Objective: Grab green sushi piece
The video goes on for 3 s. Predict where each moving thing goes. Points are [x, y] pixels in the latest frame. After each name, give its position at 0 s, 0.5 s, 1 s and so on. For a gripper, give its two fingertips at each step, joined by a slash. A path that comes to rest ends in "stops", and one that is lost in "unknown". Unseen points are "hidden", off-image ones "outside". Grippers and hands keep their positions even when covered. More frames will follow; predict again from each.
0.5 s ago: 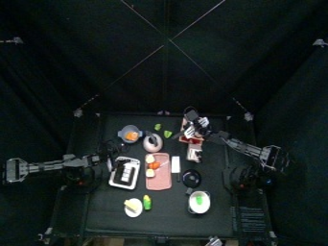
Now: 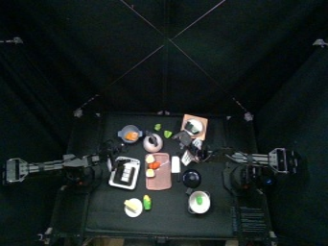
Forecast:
robot's right gripper: [175, 150]/[182, 141] [182, 188]/[188, 179] [186, 197]/[192, 187] stops

